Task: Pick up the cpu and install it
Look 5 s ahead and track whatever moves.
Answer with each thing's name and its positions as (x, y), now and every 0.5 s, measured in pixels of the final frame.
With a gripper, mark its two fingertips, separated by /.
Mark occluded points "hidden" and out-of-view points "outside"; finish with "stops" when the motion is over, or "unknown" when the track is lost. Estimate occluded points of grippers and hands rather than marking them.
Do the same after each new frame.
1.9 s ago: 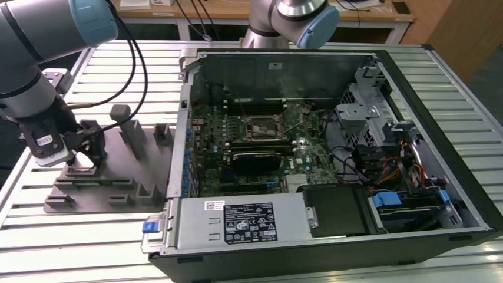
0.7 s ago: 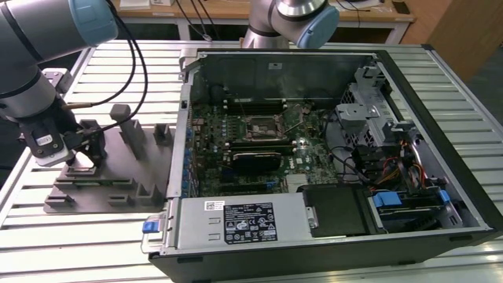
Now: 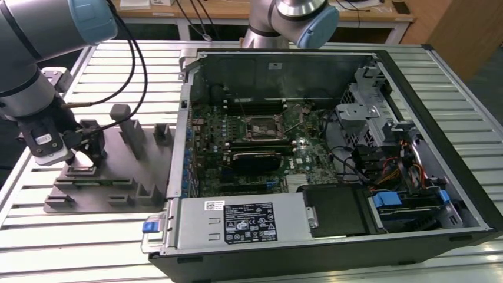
silver square CPU: (83, 161) (83, 161) (82, 160) (80, 157) (78, 154) (76, 151) (74, 148) (71, 145) (69, 143) (67, 140) (64, 137)
gripper: (101, 164)/(79, 164) (101, 164)/(79, 164) (100, 164)/(79, 164) (99, 162)/(77, 162) (97, 160)/(75, 160) (95, 157)/(73, 157) (94, 155)/(71, 155) (92, 152)/(69, 152) (90, 150)/(67, 150) (88, 147)/(64, 147) (86, 144)/(62, 144)

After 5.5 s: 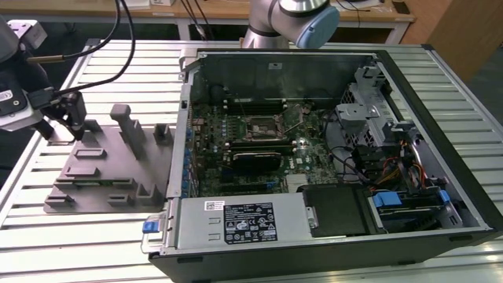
silver square CPU: (61, 134) (59, 131) (57, 128) (54, 125) (51, 122) (49, 119) (46, 116) (44, 112) (41, 109) (39, 106) (36, 103)
gripper: (84, 141)/(59, 141) (81, 137)/(56, 137) (79, 134)/(54, 134) (77, 131)/(52, 131) (76, 128)/(50, 129) (74, 126)/(48, 126) (72, 123)/(46, 123) (70, 120)/(44, 120) (69, 118)/(42, 118) (67, 115)/(39, 115) (64, 111)/(37, 112)

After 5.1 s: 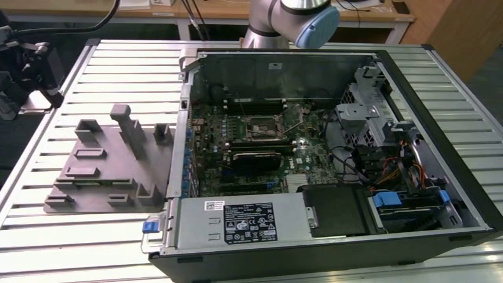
silver square CPU: (35, 102) (32, 99) (29, 95) (27, 91) (26, 90) (27, 89) (27, 88) (31, 87) (38, 87) (45, 87) (52, 87)
gripper: (64, 111)/(36, 111) (62, 107)/(33, 108) (59, 104)/(31, 104) (57, 100)/(28, 100) (55, 97)/(25, 97) (55, 97)/(25, 97) (56, 97)/(27, 97) (60, 97)/(31, 97) (66, 97)/(37, 97) (72, 97)/(43, 97) (79, 96)/(49, 97)

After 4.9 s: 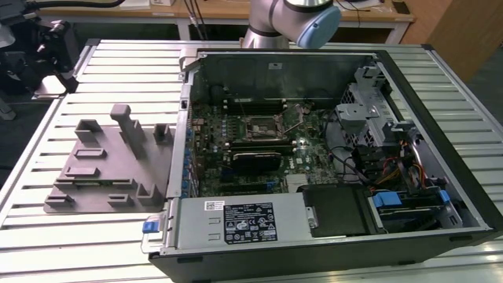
silver square CPU: (50, 87) (58, 87) (65, 87) (72, 86) (79, 86) (86, 86) (93, 86) (100, 86) (107, 86) (115, 86) (122, 86)
gripper: (77, 96)/(48, 97) (84, 96)/(55, 97) (91, 96)/(62, 97) (98, 96)/(69, 97) (104, 96)/(75, 97) (111, 96)/(82, 97) (117, 96)/(88, 96) (123, 96)/(95, 96) (130, 96)/(101, 96) (136, 96)/(108, 96) (143, 96)/(115, 96)

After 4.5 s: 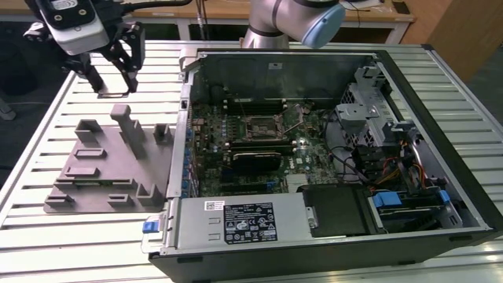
silver square CPU: (115, 86) (122, 86) (131, 86) (144, 86) (154, 85) (164, 85) (174, 85) (184, 85) (195, 85) (205, 84) (211, 84)
gripper: (136, 96)/(108, 96) (143, 96)/(115, 96) (152, 96)/(124, 96) (164, 96)/(136, 96) (174, 96)/(146, 96) (183, 95)/(155, 96) (193, 95)/(165, 96) (202, 95)/(174, 96) (212, 95)/(184, 96) (221, 95)/(194, 95) (231, 95)/(204, 95)

